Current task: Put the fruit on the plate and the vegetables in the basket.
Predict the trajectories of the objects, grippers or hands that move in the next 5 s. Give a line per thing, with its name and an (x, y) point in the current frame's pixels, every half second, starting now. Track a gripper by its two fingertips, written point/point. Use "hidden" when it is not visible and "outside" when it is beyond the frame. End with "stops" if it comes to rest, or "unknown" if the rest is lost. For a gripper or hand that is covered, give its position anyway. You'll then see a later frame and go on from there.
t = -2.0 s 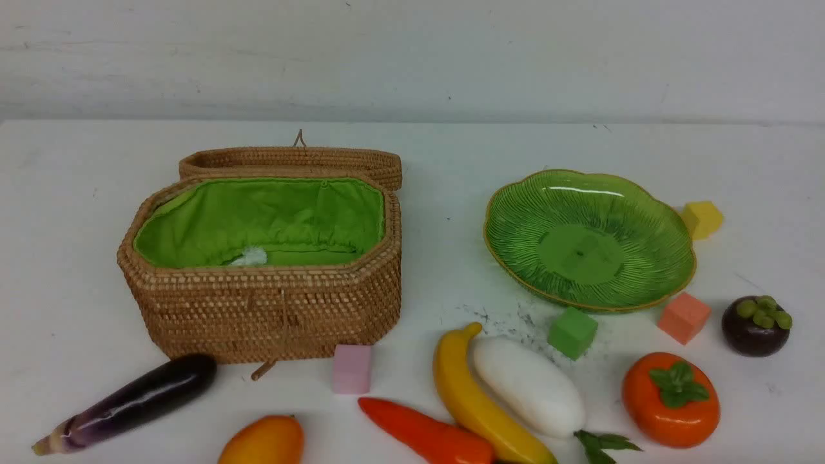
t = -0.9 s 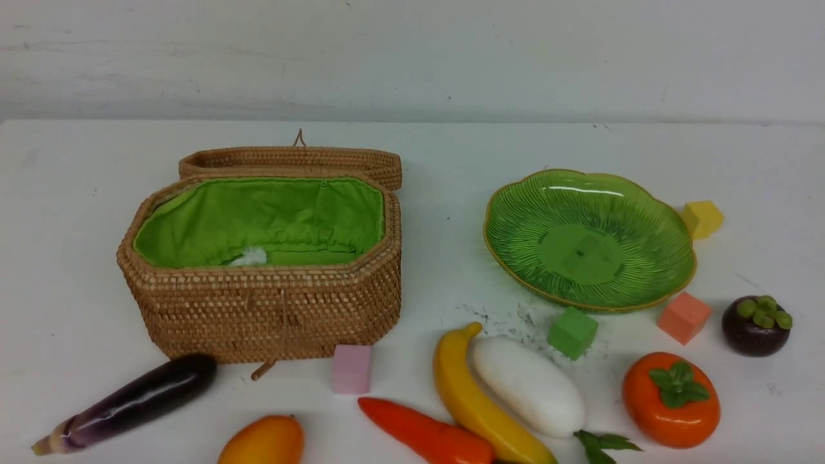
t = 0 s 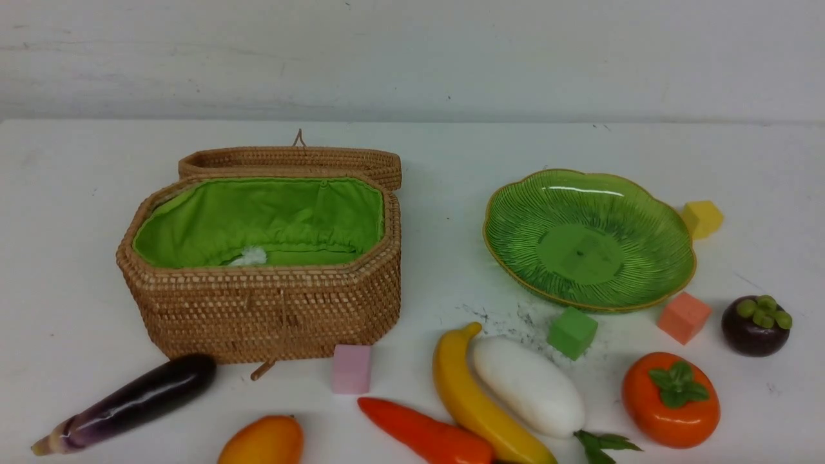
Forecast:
purple eggplant: (133, 403) (133, 403) (133, 403) (133, 403) (133, 403) (133, 403) (133, 403) (121, 411) (119, 398) (173, 303) (226, 207)
robot's left gripper: outside outside outside outside outside (12, 337)/(48, 355) (95, 374)/(138, 424) (153, 383)/(179, 410) (116, 380)/(143, 411) (108, 197)/(152, 226) (232, 105)/(265, 126)

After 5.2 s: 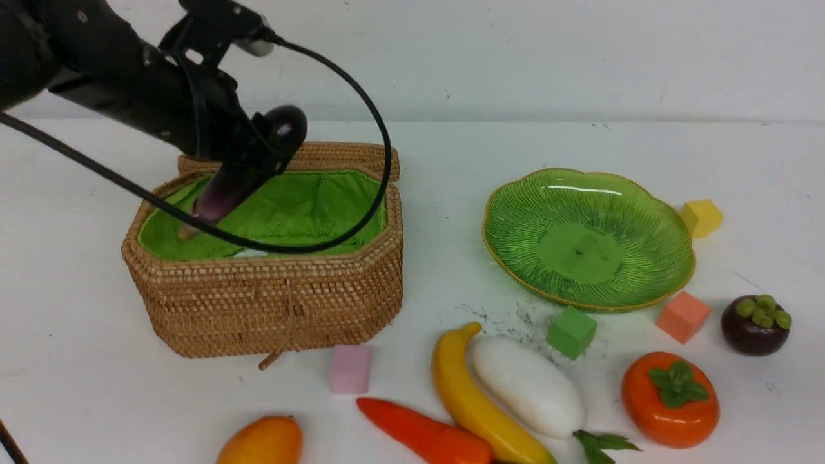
orange mango: (260, 450) (260, 450) (260, 450) (265, 446) (276, 436) (287, 427) (407, 251) (531, 166) (578, 203) (600, 232) (623, 260)
robot's left gripper: (253, 142)/(284, 163) (157, 166)/(222, 189) (104, 382)/(183, 389) outside outside outside (387, 234)/(452, 250) (528, 166)/(584, 166) (557, 218)/(620, 225) (477, 85)/(534, 97) outside
robot's right gripper: outside outside outside outside outside outside outside outside outside outside (753, 328)/(784, 322)

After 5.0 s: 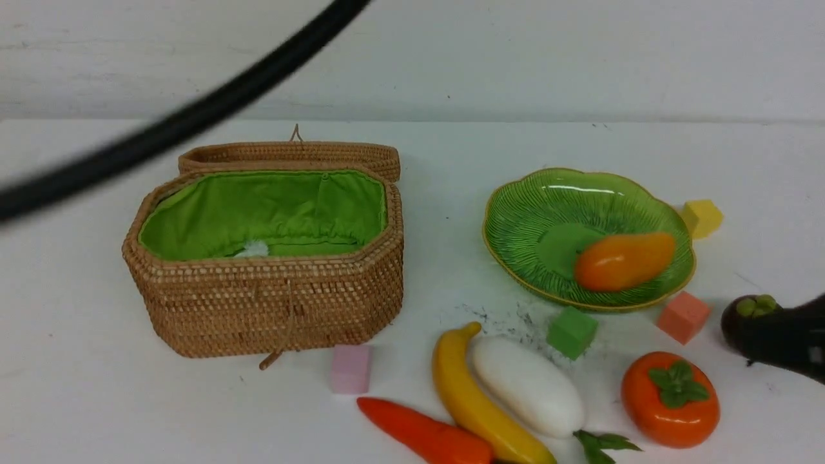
orange mango: (623, 260) (608, 249) (606, 249) (607, 249) (607, 249) (607, 249) (607, 249) hidden hidden (607, 249) (607, 249)
white radish: (531, 388) (531, 388) (541, 391) (488, 226) (343, 149) (259, 208) (255, 245) stops
orange carrot: (432, 436) (432, 436) (432, 436) (432, 436) (432, 436) (432, 436) (432, 436) (432, 436) (422, 441) (319, 268) (256, 180)
robot's right gripper: (753, 328)/(784, 322) (528, 356)/(581, 324) (502, 403)/(539, 381) (490, 282)/(528, 262) (230, 86)/(271, 74) (230, 151)/(284, 135) (390, 195)/(439, 167) (394, 461)/(427, 412) outside/(423, 458) (282, 326)/(295, 294) (244, 180)/(267, 156)

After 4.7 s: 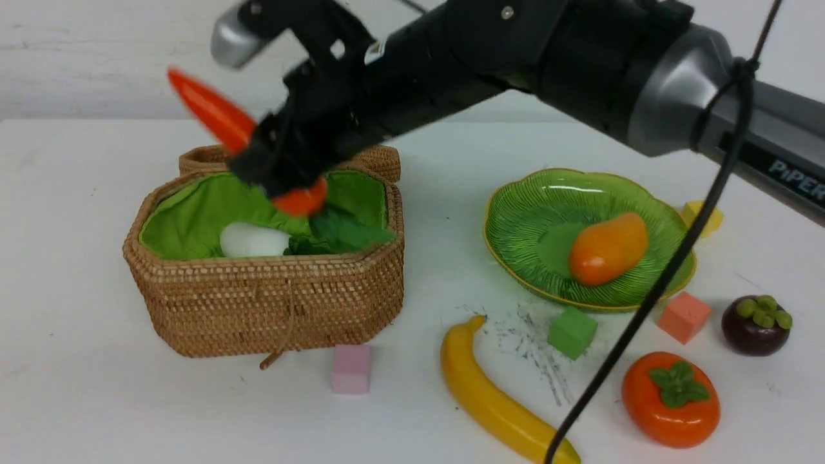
orange carrot: (255, 150) (256, 200) (272, 224) stops
yellow banana: (494, 403) (494, 403) (494, 403) (494, 403) (492, 397) (532, 186) (528, 196) (539, 225) (551, 236) stops
orange persimmon: (670, 400) (670, 400) (670, 400) (670, 400) (670, 400) (670, 400) (670, 400) (670, 400) (665, 397) (637, 384) (639, 378)
robot's right gripper: (231, 165)/(254, 139) (252, 215)/(287, 179) (434, 164)/(479, 131) (470, 402)/(506, 365) (472, 449)/(493, 429) (517, 119)/(542, 134) (506, 195)/(528, 209) (590, 165)/(650, 172) (660, 337)/(729, 338) (623, 383)/(680, 407) (616, 340)/(664, 351)

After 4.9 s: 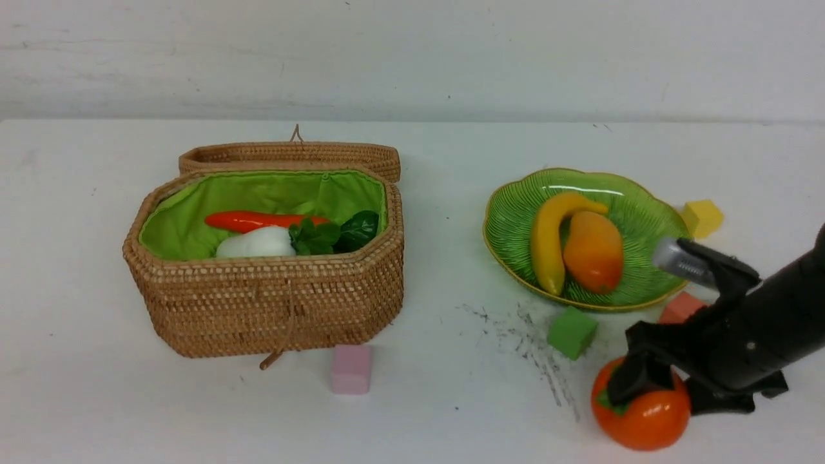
orange mango: (593, 251) (592, 252) (586, 246) (579, 239) (574, 236) stops
yellow banana: (550, 236) (550, 236) (547, 234) (541, 229) (536, 225) stops
orange persimmon: (641, 403) (634, 277) (638, 242) (648, 242) (639, 254) (632, 267) (633, 267) (632, 268) stops
dark purple mangosteen: hidden (755, 326) (755, 326) (755, 326) (755, 326) (762, 289) (695, 201) (645, 174) (641, 200) (638, 226) (637, 231)
robot's right gripper: (610, 396)/(659, 410) (626, 159)/(675, 159) (608, 223)/(653, 226) (672, 139)/(738, 138) (750, 268)/(823, 277) (715, 330)/(777, 338) (689, 108)/(747, 119) (603, 214)/(653, 220) (696, 118)/(759, 121) outside outside

